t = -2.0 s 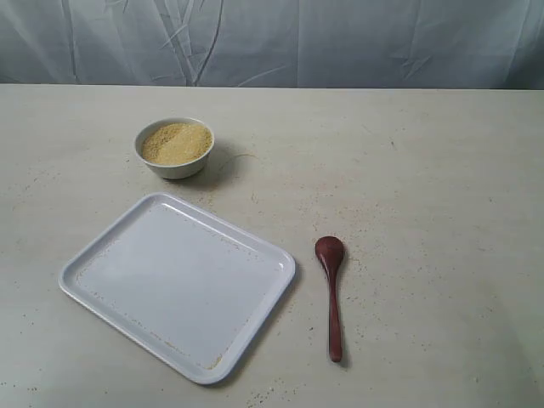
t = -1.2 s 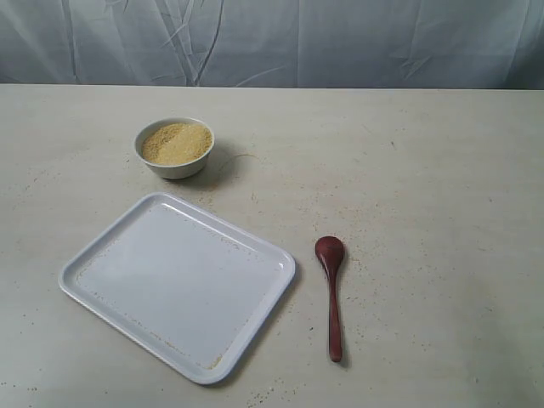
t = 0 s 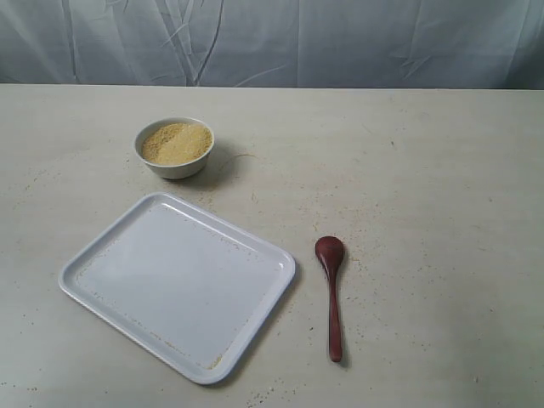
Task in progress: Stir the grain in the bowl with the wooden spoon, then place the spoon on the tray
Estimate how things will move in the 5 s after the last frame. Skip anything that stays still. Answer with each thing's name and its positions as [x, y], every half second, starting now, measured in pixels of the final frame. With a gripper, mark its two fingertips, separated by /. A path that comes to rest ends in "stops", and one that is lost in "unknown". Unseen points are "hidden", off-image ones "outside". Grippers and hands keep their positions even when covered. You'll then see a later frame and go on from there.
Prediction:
dark red wooden spoon: [332, 291] [332, 291] [332, 291] [332, 291] [331, 291] [315, 270] [261, 169] [206, 128] [185, 139] [175, 150] [173, 152]
robot's right gripper: outside [420, 257]/[420, 257] [327, 302]/[327, 302] [329, 292]/[340, 291] [315, 303]/[348, 300] [326, 301]/[334, 300] [273, 154]/[280, 153] [197, 131]/[202, 135] [183, 131]/[194, 142] [177, 130]/[191, 143] [202, 120]/[209, 123]

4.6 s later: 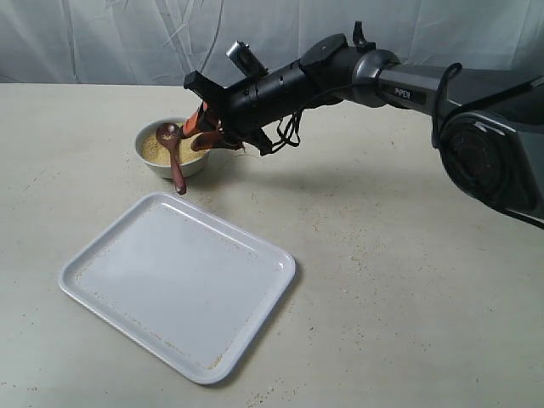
dark red wooden spoon: [173, 152] [173, 152] [173, 152] [173, 152] [175, 151] [182, 148] stops
robot's right gripper: [181, 131]/[197, 143] [209, 122]/[210, 123] [223, 123]/[223, 123] [143, 173]/[143, 173] [176, 183]/[176, 183] [220, 164]/[220, 164] [230, 159]/[230, 159] [202, 86]/[202, 86] [245, 142]/[247, 147] [231, 130]/[239, 154] [228, 135]/[234, 159]

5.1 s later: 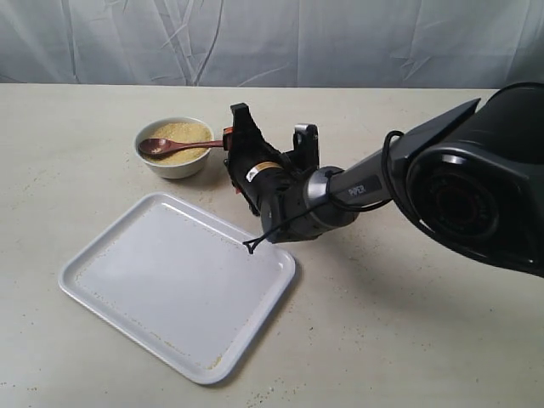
dark red wooden spoon: [183, 146] [183, 146] [187, 127] [190, 105] [190, 97] [196, 95] [192, 107] [187, 102] [182, 108] stops
robot's right gripper: [232, 130]/[237, 154] [237, 134]/[238, 139] [238, 106]/[241, 111] [195, 63]/[202, 63] [182, 53]/[189, 51] [155, 30]/[162, 27] [183, 79]/[189, 78] [175, 47]/[181, 46] [177, 77]/[183, 76] [189, 63]/[195, 63] [180, 72]/[186, 72]

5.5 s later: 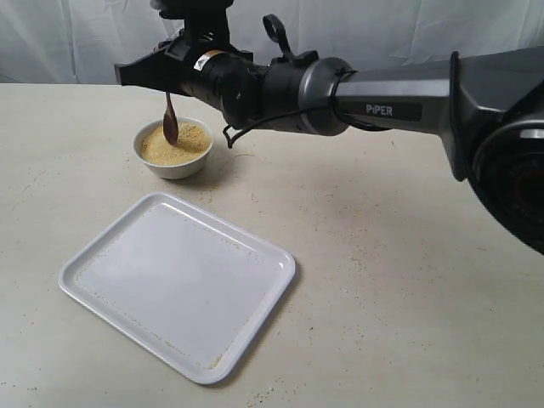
dark red wooden spoon: [169, 104] [173, 102] [178, 103] [183, 103] [185, 101] [176, 89] [168, 76] [173, 172] [181, 274] [200, 277] [227, 273]
robot's right gripper: [161, 57]/[168, 56] [163, 57]/[170, 56] [176, 60]/[182, 60] [166, 39]/[173, 39] [177, 71]/[183, 70] [165, 63]/[172, 63] [160, 31]/[167, 31] [129, 114]/[136, 112] [135, 217]/[141, 216] [145, 236]/[164, 231] [158, 228]/[190, 218]

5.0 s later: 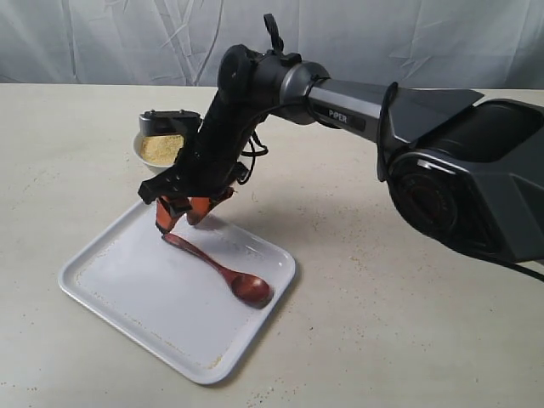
robot's right gripper: [158, 228]/[190, 218] [187, 185]/[188, 184] [324, 186]/[324, 186] [520, 153]/[521, 153] outside outside outside outside outside outside outside

